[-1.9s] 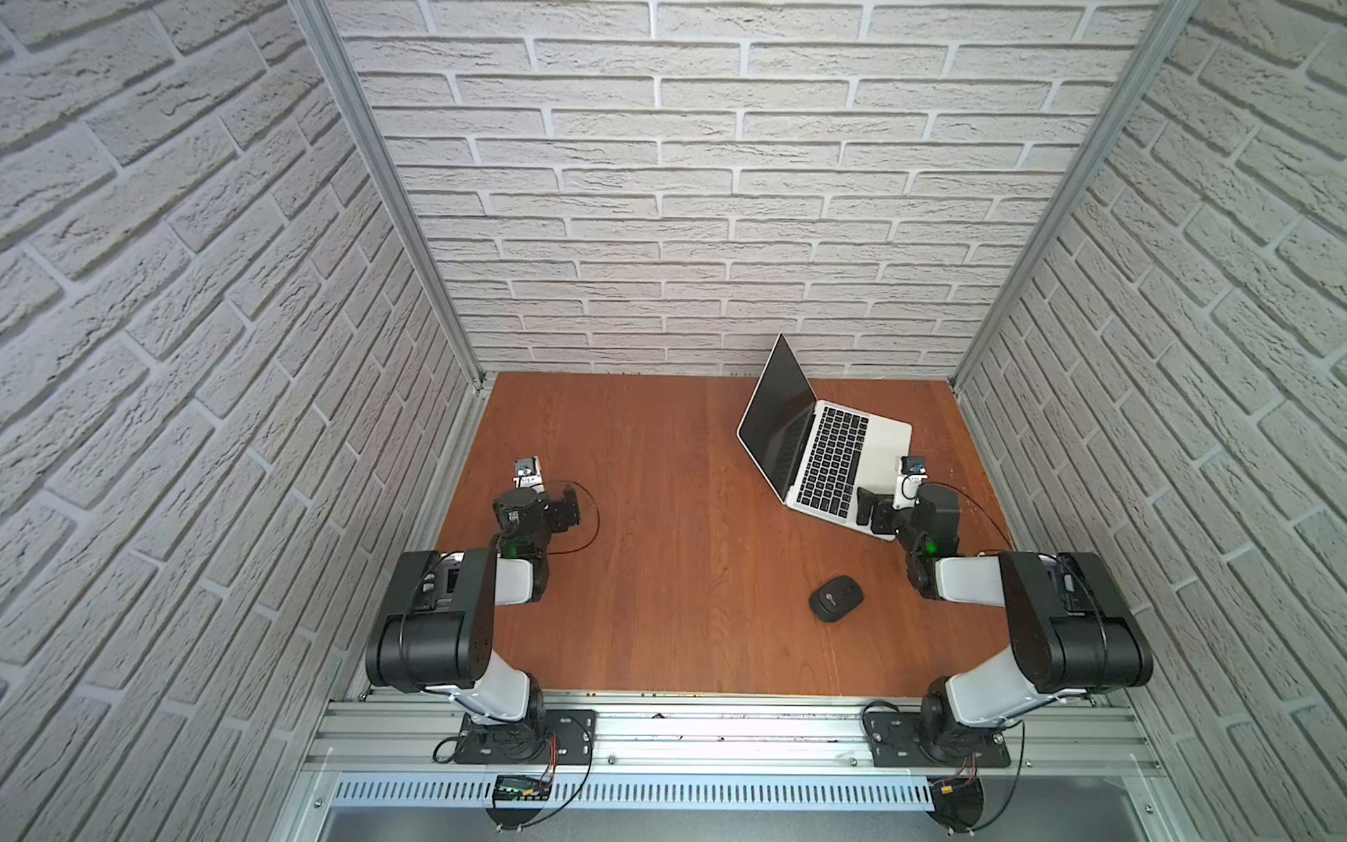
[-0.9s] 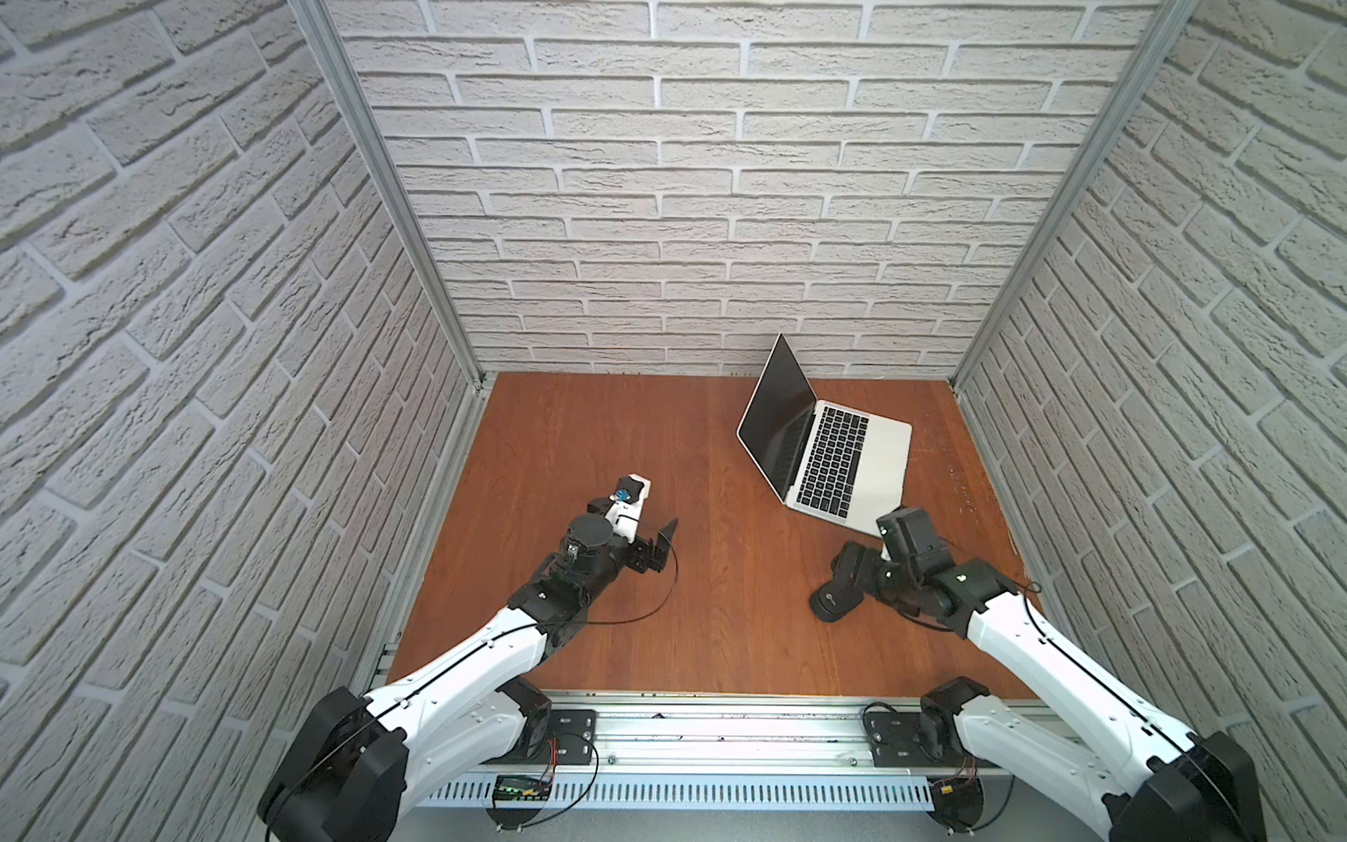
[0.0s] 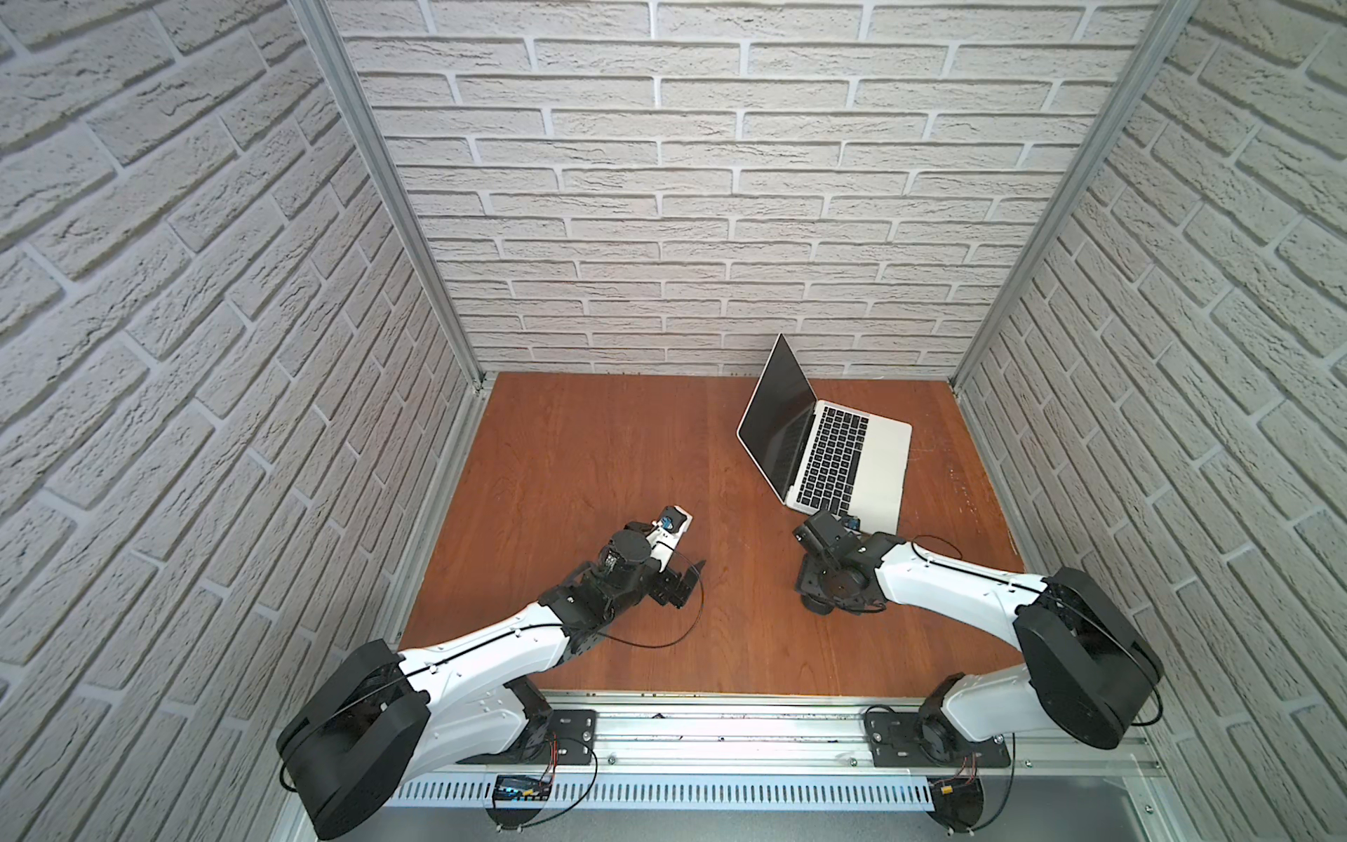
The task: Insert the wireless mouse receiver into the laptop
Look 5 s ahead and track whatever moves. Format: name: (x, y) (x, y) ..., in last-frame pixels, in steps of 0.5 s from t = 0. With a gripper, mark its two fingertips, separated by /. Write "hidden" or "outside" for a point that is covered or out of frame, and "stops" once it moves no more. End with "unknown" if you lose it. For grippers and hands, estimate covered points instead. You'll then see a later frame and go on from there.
black wireless mouse: (823, 592) (768, 566) (779, 608) (777, 617) (751, 605) (727, 590) (724, 594) (717, 589) (716, 594) stops
robot's left gripper: (661, 531)/(703, 562) (700, 554)/(725, 607) (743, 579)/(753, 628) (756, 615)/(758, 630) (732, 604)/(739, 616) (720, 606)/(727, 612) (714, 610)/(720, 614) (706, 603)/(713, 604) (703, 611)/(711, 611) stops
robot's right gripper: (804, 580)/(837, 593) (752, 575)/(776, 565) (756, 621)/(765, 606) (761, 636)/(771, 625) (749, 602)/(770, 580) (744, 600)/(759, 567) (740, 607)/(745, 591) (748, 586)/(764, 573) (736, 578)/(744, 569) (728, 585)/(735, 578) (723, 594)/(728, 588)

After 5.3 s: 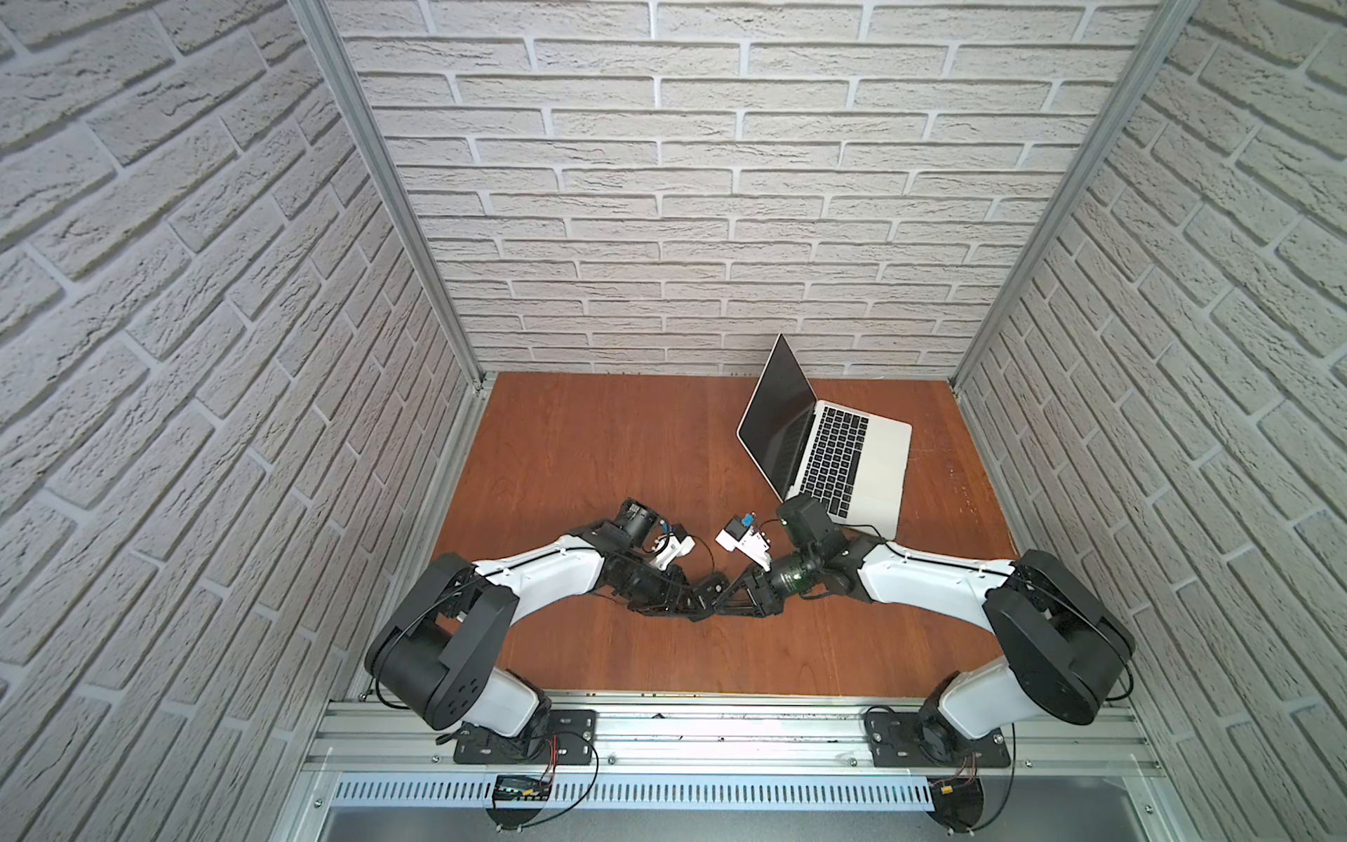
black battery cover: (720, 585) (723, 590) (723, 596) (722, 600) (721, 604) (720, 608) (729, 596) (756, 580) (770, 575) stops
robot's left gripper: (696, 614)/(703, 613) (699, 616)/(706, 615) (700, 618)/(707, 616) (697, 623)/(704, 621) (694, 628)/(701, 626) (691, 635)/(699, 633) (693, 621)/(701, 619) (683, 615)/(700, 612) (671, 562)/(709, 563) (767, 523)/(805, 529) (815, 531)/(852, 536)
robot's right gripper: (718, 609)/(721, 603) (724, 584)/(732, 576) (721, 588)/(729, 581) (718, 597)/(724, 591) (716, 603)/(721, 598) (717, 609)/(721, 604) (717, 618)/(719, 612) (776, 524)/(805, 518) (871, 427)/(910, 448) (892, 393)/(926, 412) (873, 396)/(901, 412)

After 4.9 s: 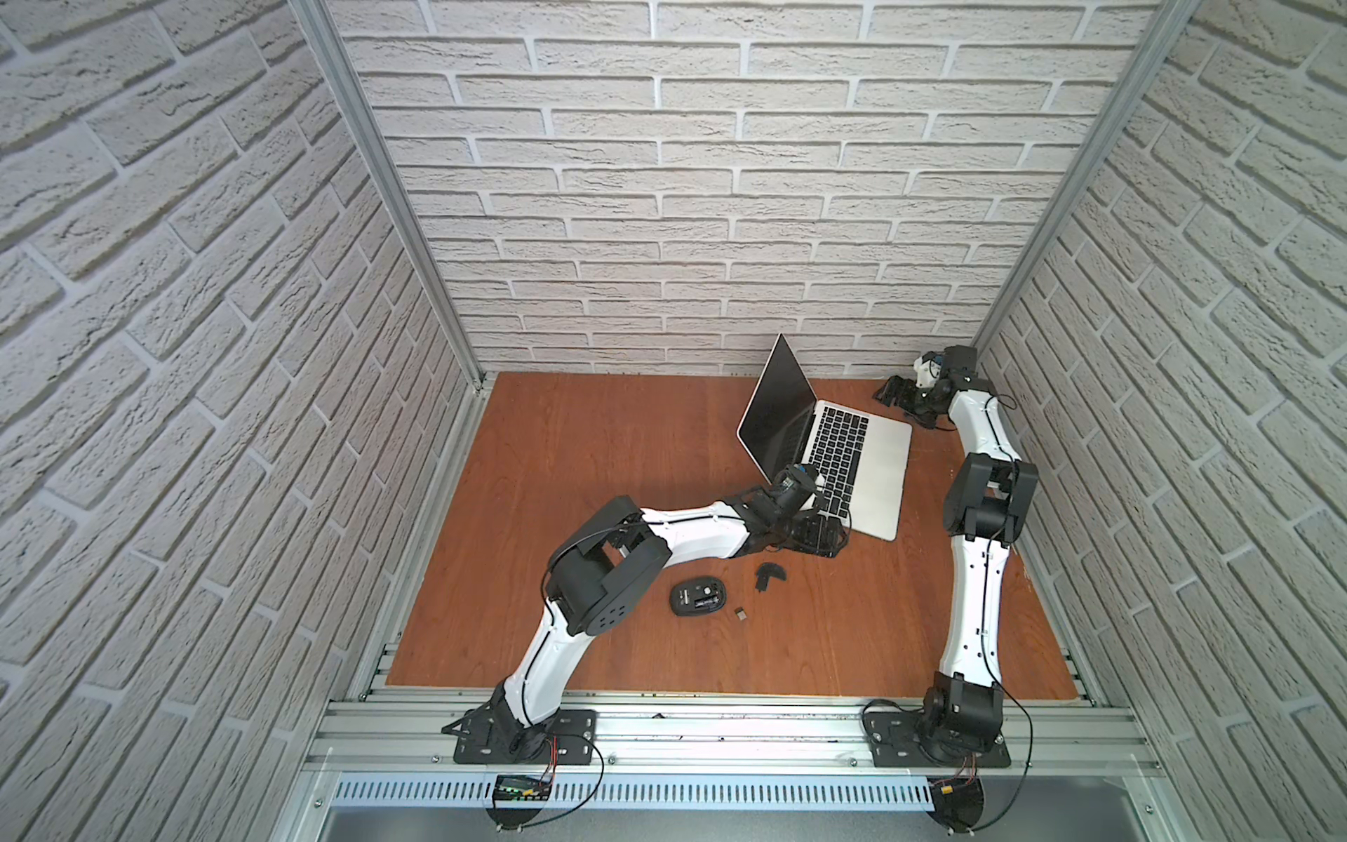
silver laptop: (823, 442) (817, 442) (802, 434) (809, 432) (804, 432) (795, 432) (729, 444) (687, 470) stops
robot's left gripper: (811, 531)/(848, 537) (802, 515)/(838, 517) (730, 476)/(762, 473) (759, 502)/(793, 500) (777, 505)/(811, 504) (748, 492)/(781, 487) (656, 475)/(689, 467) (609, 457)/(642, 452) (621, 447)/(654, 442) (641, 500)/(675, 496) (642, 520)/(676, 515)
robot's right gripper: (876, 393)/(905, 409) (868, 413)/(891, 427) (826, 465)/(849, 479) (870, 419)/(902, 436) (874, 406)/(900, 421) (854, 437)/(872, 447) (777, 492)/(797, 498) (679, 572)/(703, 569) (700, 567)/(732, 555) (739, 609)/(766, 598) (733, 609)/(756, 599)

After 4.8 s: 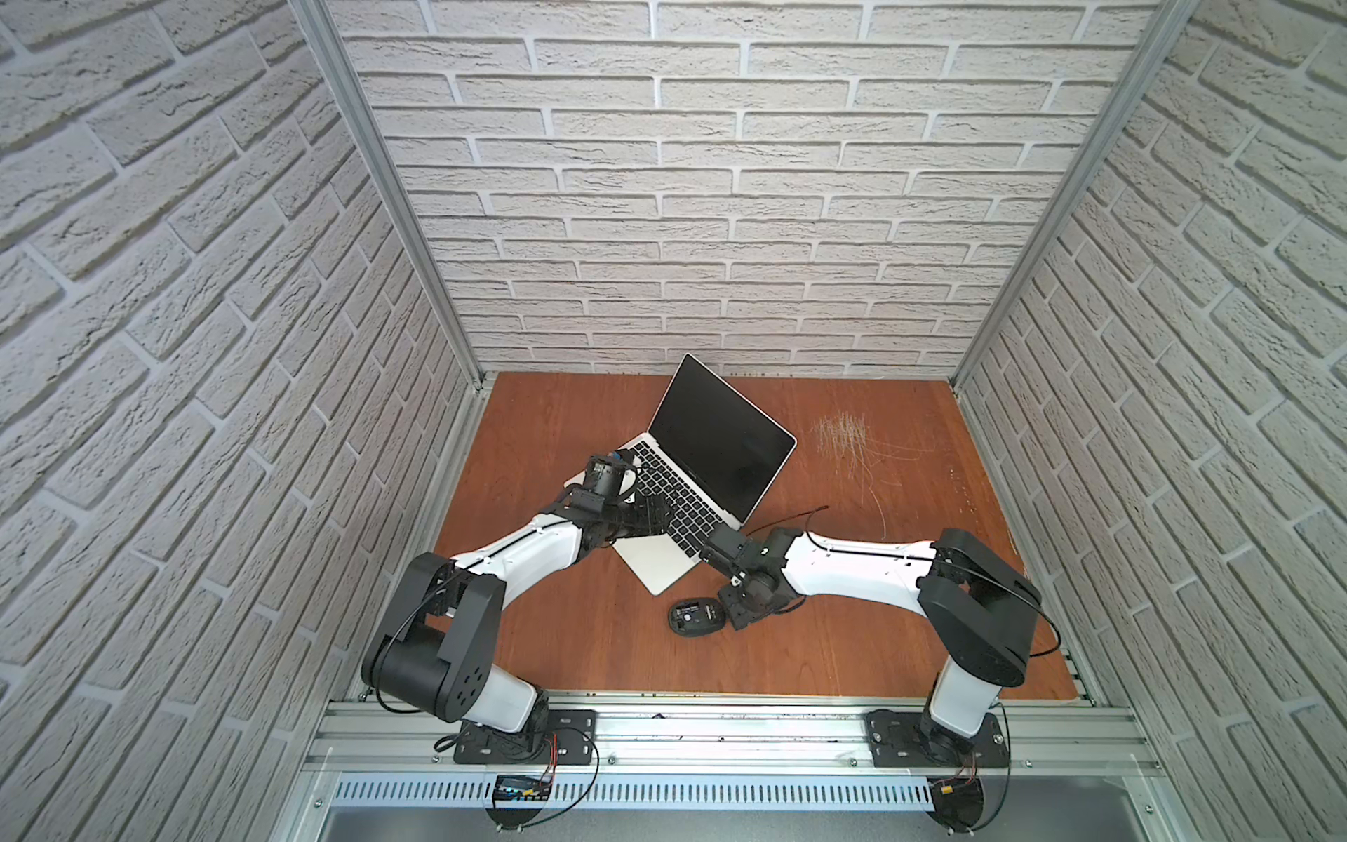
robot's left gripper: (639, 519)/(673, 514) (648, 526)/(683, 522) (650, 528)/(686, 525) (649, 530)/(685, 527) (647, 532)/(683, 529) (648, 531)/(684, 529) (675, 523)/(692, 520) (701, 518)/(709, 516) stops
robot's right gripper: (734, 614)/(759, 602) (739, 604)/(761, 597) (761, 616)/(780, 609) (755, 619)/(778, 612) (752, 628)/(770, 624) (755, 627)/(764, 625) (750, 591)/(757, 586) (734, 557)/(740, 552) (729, 550)/(734, 545) stops

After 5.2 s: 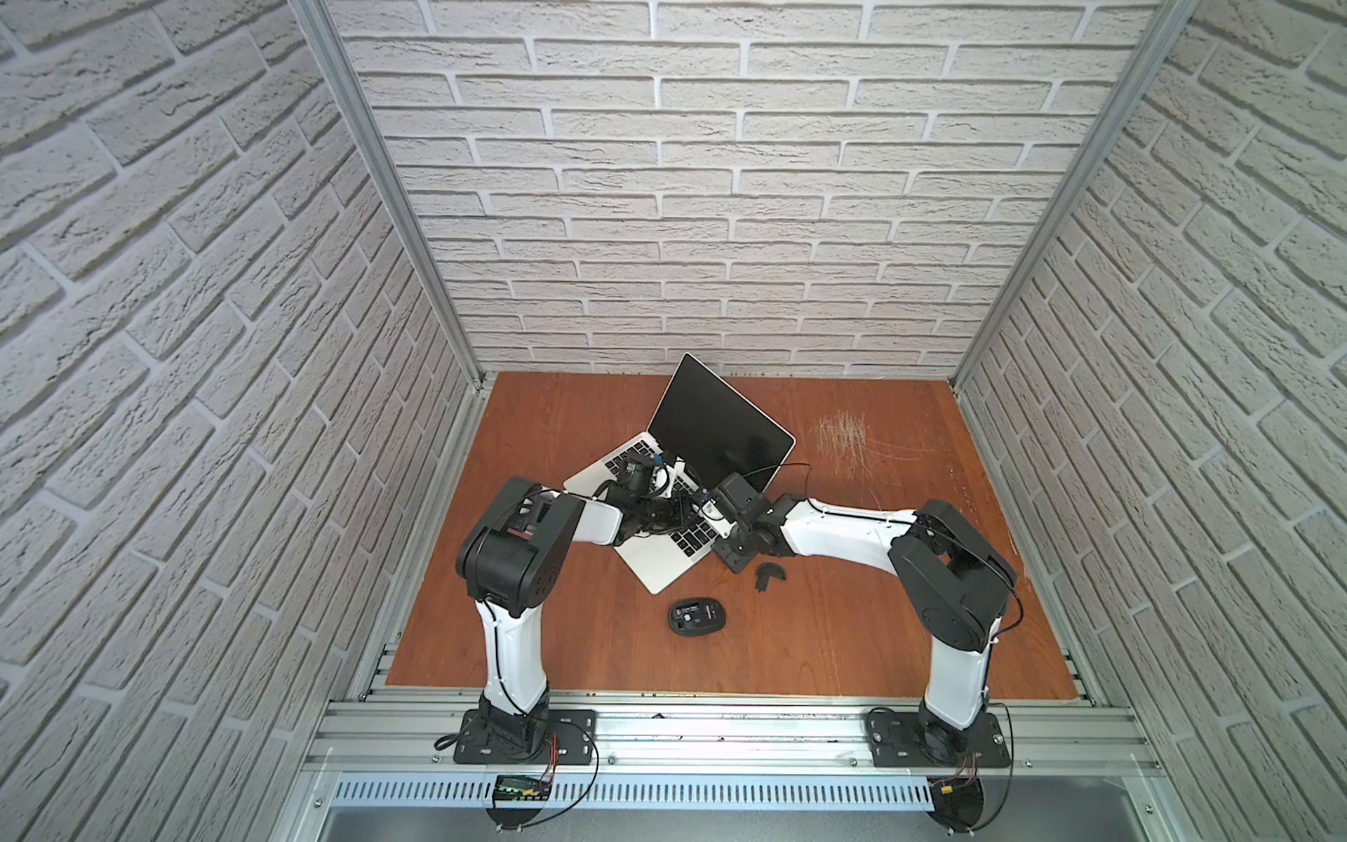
robot's right gripper: (725, 548)/(730, 542) (722, 546)/(727, 540) (723, 543)/(728, 538) (724, 542)/(729, 537) (724, 542)/(729, 537) (724, 539)/(729, 534) (723, 534)/(728, 529) (718, 530)/(733, 518) (716, 521)/(745, 515) (710, 534)/(726, 537) (702, 523)/(717, 527)

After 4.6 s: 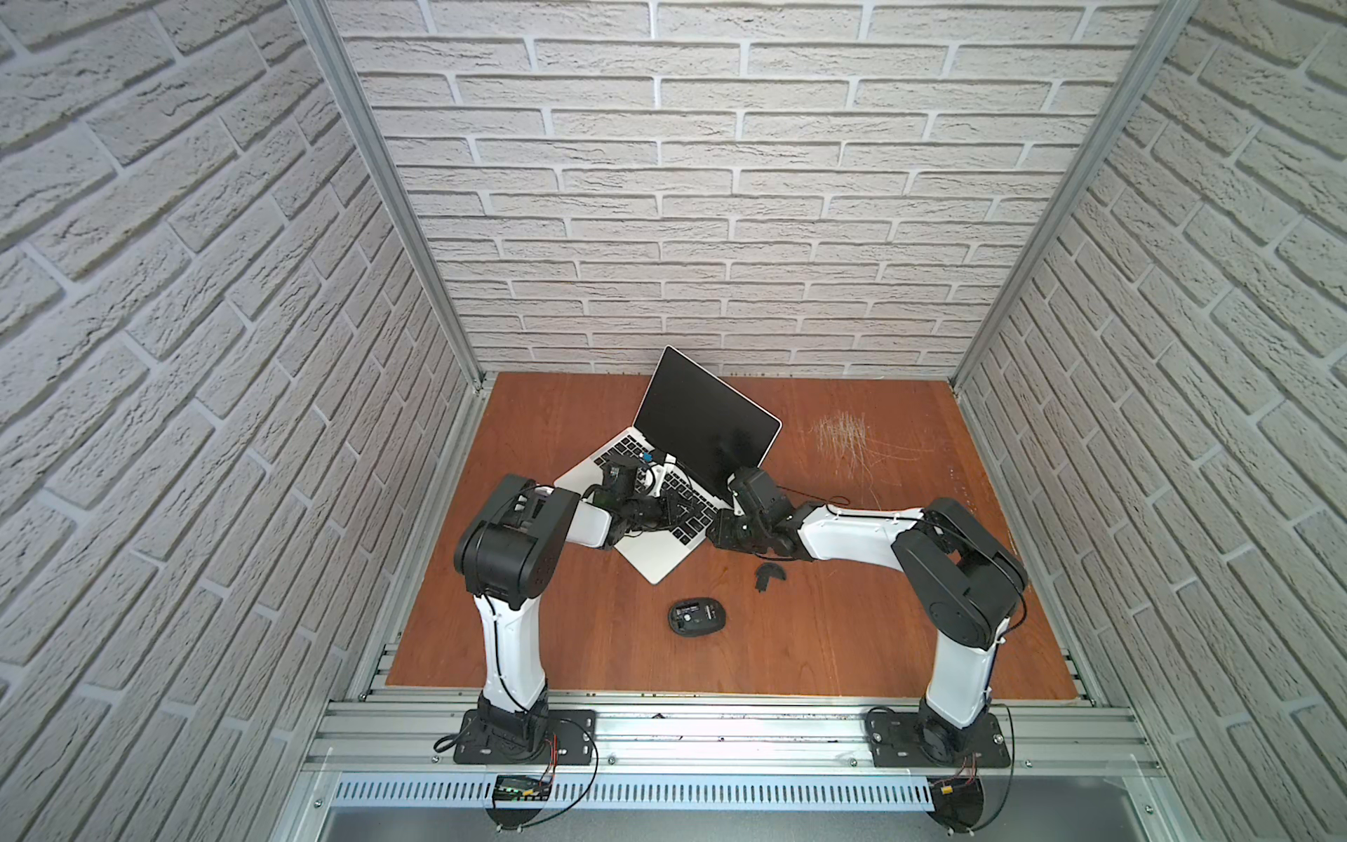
black battery cover: (770, 575) (770, 575) (770, 575) (770, 575) (770, 575) (770, 571) (769, 566) (764, 561) (745, 557) (748, 558) (761, 554)
robot's left gripper: (698, 509)/(699, 509) (692, 513)/(698, 512) (694, 524)/(718, 534) (691, 551)/(717, 565) (722, 574)/(742, 610) (721, 574)/(733, 605) (733, 580)/(736, 589) (726, 565)/(727, 566) (748, 586)/(749, 587) (730, 577)/(749, 595) (698, 638)/(735, 643)
robot's right gripper: (708, 531)/(722, 534) (702, 522)/(721, 526) (767, 552)/(789, 550) (770, 574)/(775, 573) (765, 584)/(767, 584) (762, 588)/(763, 589) (759, 589)/(760, 589) (770, 552)/(790, 554) (748, 566)/(751, 562) (747, 569)/(748, 568) (767, 563)/(769, 563)

